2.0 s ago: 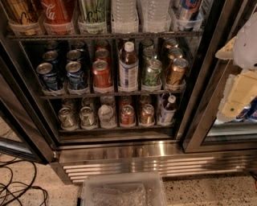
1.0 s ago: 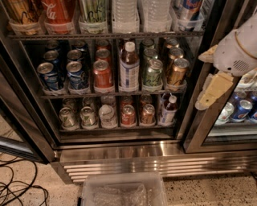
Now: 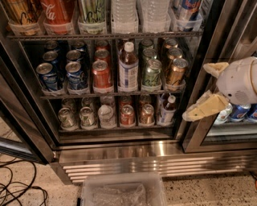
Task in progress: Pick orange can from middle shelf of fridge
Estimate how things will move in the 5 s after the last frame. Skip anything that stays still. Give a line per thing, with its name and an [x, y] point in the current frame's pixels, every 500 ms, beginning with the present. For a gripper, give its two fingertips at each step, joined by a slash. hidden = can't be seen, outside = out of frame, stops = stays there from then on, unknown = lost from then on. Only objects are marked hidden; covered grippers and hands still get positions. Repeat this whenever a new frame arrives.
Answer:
robot gripper: [184, 117]/[204, 66] [185, 119]/[205, 69] [175, 120]/[200, 74] [160, 122]/[192, 81] [145, 123]/[184, 87] [145, 116]/[190, 88] [142, 111]/[190, 88] [140, 110]/[188, 87] [134, 105]/[183, 82] [141, 101]/[187, 86] [148, 97]/[191, 89]

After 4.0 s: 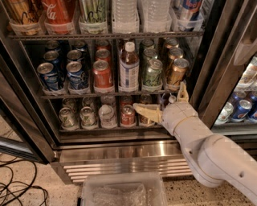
robot gripper: [134, 105]/[183, 82] [141, 101]/[187, 86] [148, 97]/[191, 89] [156, 92]/[194, 91] [166, 87]/[198, 92] [164, 88]/[193, 90] [161, 89]/[190, 89] [162, 86]/[190, 87] [163, 83]/[190, 83] [165, 79]/[189, 78] [165, 76]/[188, 74]

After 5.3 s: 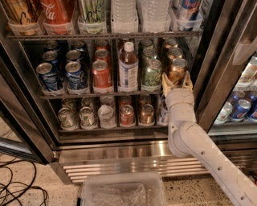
orange can: [176, 73] [176, 73] [176, 73] [177, 74] [178, 74] [178, 74] [178, 74] [178, 74] [180, 73] [185, 73] [198, 79]
orange can: [172, 62] [172, 62] [172, 62] [172, 62] [173, 62] [173, 63] [173, 63] [173, 64] [173, 65] [174, 68] [176, 73]
orange can: [168, 53] [168, 53] [168, 52] [168, 52] [169, 53] [169, 53] [169, 54] [169, 54] [169, 55] [170, 58] [171, 62]
orange can: [165, 45] [165, 45] [165, 45] [165, 45] [165, 45] [165, 45] [165, 45] [165, 46] [166, 47] [167, 49] [167, 53]
robot gripper: [164, 74]/[188, 72] [164, 71]/[188, 69] [165, 70]/[188, 69] [166, 70]/[189, 69] [167, 70]/[190, 70] [167, 69]/[190, 70] [167, 69]/[190, 70] [167, 69]/[190, 70] [167, 68]/[192, 69] [171, 71]/[198, 70] [180, 78]/[210, 74]

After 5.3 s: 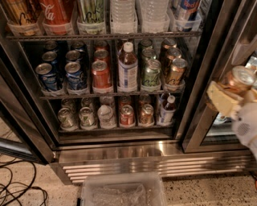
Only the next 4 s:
orange can: [231, 89] [234, 88] [232, 90] [226, 92] [220, 95] [217, 104] [213, 114] [191, 119] [160, 130]
robot gripper: [211, 86]/[239, 78] [215, 86]/[243, 77] [211, 90]/[239, 78] [203, 95]/[231, 80] [196, 100]/[223, 82] [191, 115]/[213, 88] [186, 129]/[202, 95] [163, 140]/[177, 98] [135, 157]/[145, 103]

